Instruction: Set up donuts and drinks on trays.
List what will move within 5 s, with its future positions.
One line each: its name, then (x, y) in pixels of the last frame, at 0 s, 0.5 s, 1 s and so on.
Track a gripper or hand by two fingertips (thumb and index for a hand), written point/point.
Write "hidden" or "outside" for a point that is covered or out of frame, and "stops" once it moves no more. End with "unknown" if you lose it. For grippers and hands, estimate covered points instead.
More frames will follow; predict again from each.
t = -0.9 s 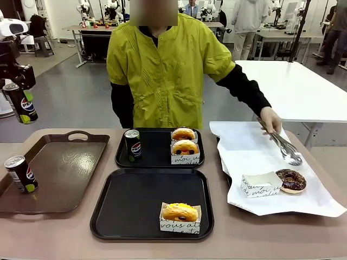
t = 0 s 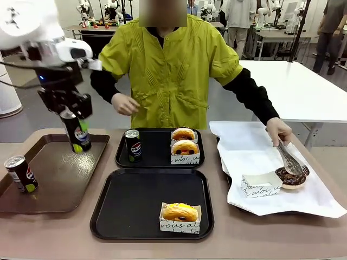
black Pepsi can: (76, 132) (97, 150) (8, 151) (6, 150) (10, 151) (20, 152) (31, 153) (41, 154) (52, 156) (56, 157) (77, 161)
chocolate-glazed donut: (290, 178) (281, 130) (263, 87) (250, 80) (237, 85) (224, 107) (210, 129) (197, 151) (183, 174) (178, 183) (178, 183)
white paper donut box: (262, 185) (262, 185) (262, 185) (235, 146) (215, 128) (206, 142) (198, 155) (189, 169) (181, 183) (177, 188) (177, 188)
metal tongs: (287, 154) (273, 119) (253, 85) (246, 82) (240, 79) (235, 77) (230, 75) (225, 73) (220, 71) (210, 71) (204, 70)
hand on the left: (139, 106)/(138, 111) (182, 129)/(185, 131) (249, 178)/(256, 186) (225, 139)/(230, 148) (205, 114)/(208, 124) (190, 112)/(192, 121) (176, 110)/(177, 118) (161, 108)/(162, 116) (146, 105)/(146, 113) outside outside
hand on the right: (275, 146)/(286, 145) (264, 116)/(273, 115) (245, 86)/(252, 83) (238, 85)/(247, 84) (232, 84)/(241, 84) (228, 83)/(236, 83) (223, 82)/(231, 82) (219, 81)/(225, 82) (214, 80)/(220, 81) (206, 81)/(210, 83) (201, 81)/(204, 83)
robot's left gripper: (84, 129)/(68, 125) (104, 149)/(90, 143) (13, 143)/outside (4, 143)/outside (6, 144)/outside (77, 149)/(63, 143) (125, 158)/(113, 150) (97, 157)/(86, 149) (94, 156)/(83, 148) (63, 154)/(51, 146) (88, 161)/(77, 154)

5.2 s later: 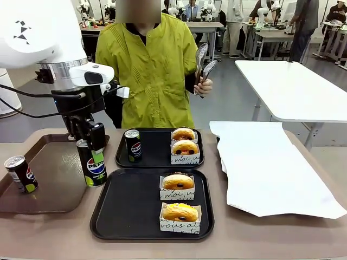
black Pepsi can: (92, 163) (93, 160) (108, 159) (120, 171) (122, 183) stops
metal tongs: (203, 70) (207, 74) (212, 78) (214, 79) (214, 79) (214, 80) (215, 80) stops
hand on the right: (200, 81)/(203, 83) (203, 83)/(206, 87) (206, 85)/(210, 90) (208, 86)/(213, 91) (208, 87)/(213, 92) (208, 87)/(213, 93) (209, 88)/(213, 94) stops
robot's left gripper: (99, 162)/(88, 154) (97, 158)/(86, 150) (117, 158)/(106, 149) (127, 173)/(117, 163) (129, 185)/(119, 176) (133, 182)/(118, 169) (120, 162)/(101, 148) (112, 161)/(91, 149) (113, 161)/(92, 149) (72, 110)/(53, 122) outside

